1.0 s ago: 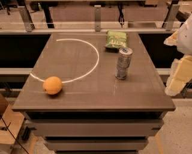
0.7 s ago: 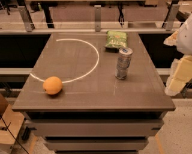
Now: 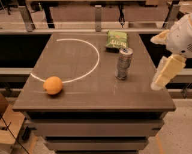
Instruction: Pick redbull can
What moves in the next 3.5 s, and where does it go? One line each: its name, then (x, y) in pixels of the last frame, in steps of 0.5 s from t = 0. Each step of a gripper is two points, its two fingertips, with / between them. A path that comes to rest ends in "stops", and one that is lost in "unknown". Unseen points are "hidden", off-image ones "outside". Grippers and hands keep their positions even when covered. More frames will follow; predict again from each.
silver redbull can: (124, 63) (124, 63) (124, 63) (124, 63) (124, 63) (123, 60) (124, 56) (129, 39)
robot gripper: (154, 87)/(152, 40) (154, 87)/(151, 41) (144, 83)/(145, 41) (130, 76)/(136, 42) (116, 69)/(127, 42) (114, 63)/(121, 49) (115, 59)/(120, 47) (120, 42)/(125, 29)

